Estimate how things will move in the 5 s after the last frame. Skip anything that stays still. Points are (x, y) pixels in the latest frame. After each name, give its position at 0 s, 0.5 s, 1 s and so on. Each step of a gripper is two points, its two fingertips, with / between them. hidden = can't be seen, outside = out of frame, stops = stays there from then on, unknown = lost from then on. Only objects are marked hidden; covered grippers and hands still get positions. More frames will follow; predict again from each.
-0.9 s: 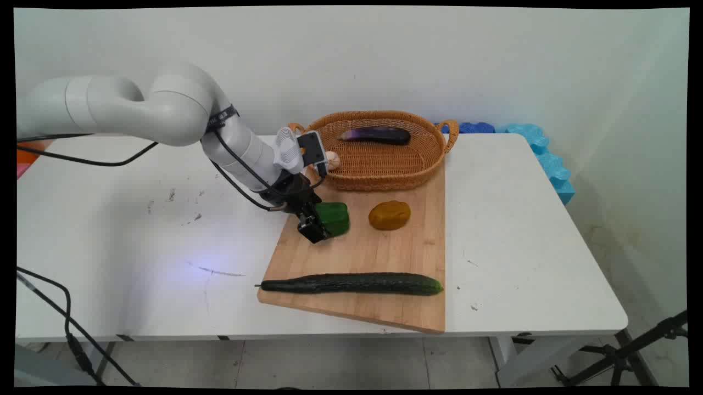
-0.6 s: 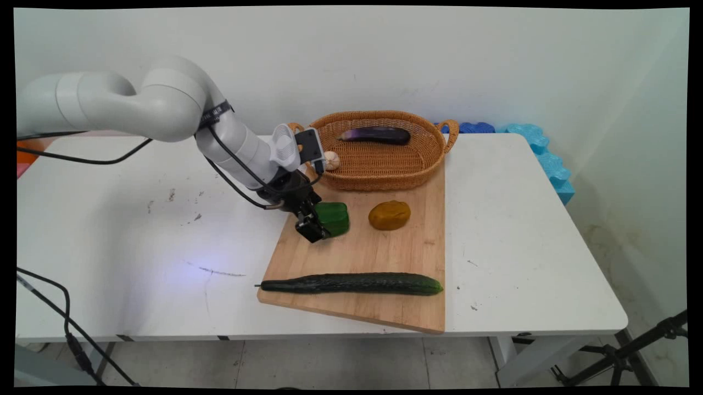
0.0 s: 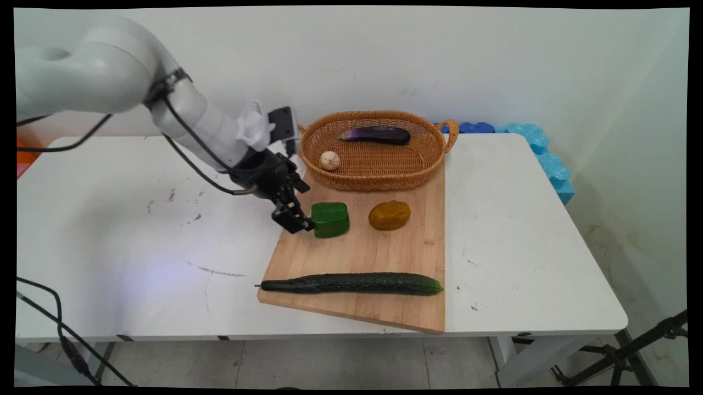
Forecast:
cucumber: (353, 284) (353, 284) (353, 284) (353, 284) (353, 284) (353, 284) (356, 281) (357, 275) (359, 256) (360, 214) (363, 169)
robot gripper: (312, 227)/(306, 189) (285, 228)/(288, 186) (267, 234)/(275, 191) (298, 253)/(304, 211) (329, 273)/(334, 231) (359, 291)/(362, 250) (371, 291)/(369, 263) (378, 286)/(373, 265) (379, 267)/(375, 246) (380, 223)/(376, 203) (381, 176)/(376, 157)

